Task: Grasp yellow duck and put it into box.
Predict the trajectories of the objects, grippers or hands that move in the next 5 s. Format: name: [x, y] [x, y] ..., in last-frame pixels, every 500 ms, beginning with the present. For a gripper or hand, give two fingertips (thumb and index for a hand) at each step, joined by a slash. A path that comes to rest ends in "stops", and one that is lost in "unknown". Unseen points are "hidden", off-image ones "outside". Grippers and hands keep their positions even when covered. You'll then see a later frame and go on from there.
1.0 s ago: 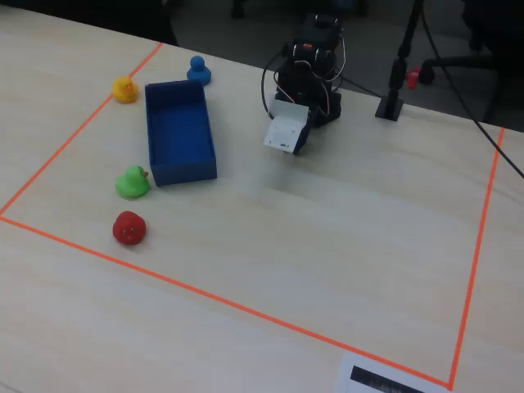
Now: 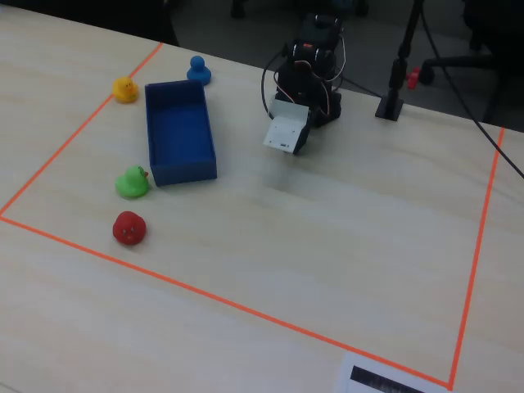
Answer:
gripper: [287, 154]/[290, 154] [287, 154]/[290, 154] [287, 154]/[290, 154] [287, 154]/[290, 154] [287, 154]/[290, 154] [286, 153]/[287, 153] [272, 158]/[272, 158] [231, 104]/[231, 104] [127, 23]/[127, 23] outside [105, 38]/[78, 46]

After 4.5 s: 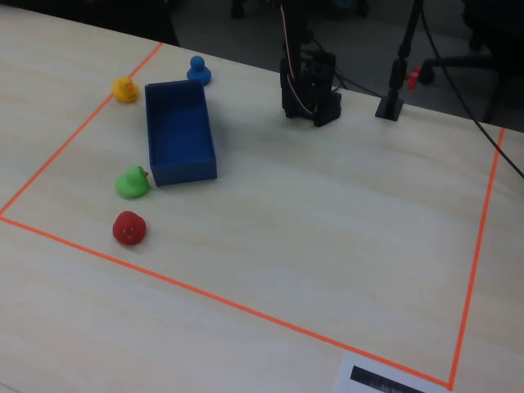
yellow rubber duck: [125, 90] [125, 90] [125, 90] [125, 90] [127, 91] [127, 89] [115, 71] [110, 62] [168, 104] [183, 126] [191, 133]
human hand: outside outside outside [516, 124]/[505, 128] [509, 131]/[499, 134] [510, 131]/[498, 137] [518, 119]/[508, 119] outside outside outside outside
gripper: outside [105, 38]/[78, 46] [101, 55]/[75, 64] [136, 73]/[108, 84] [143, 83]/[115, 97] [137, 89]/[119, 100] [125, 81]/[122, 82] [105, 59]/[102, 60] [178, 109]/[177, 112] [189, 114]/[185, 125] [168, 100]/[164, 108]

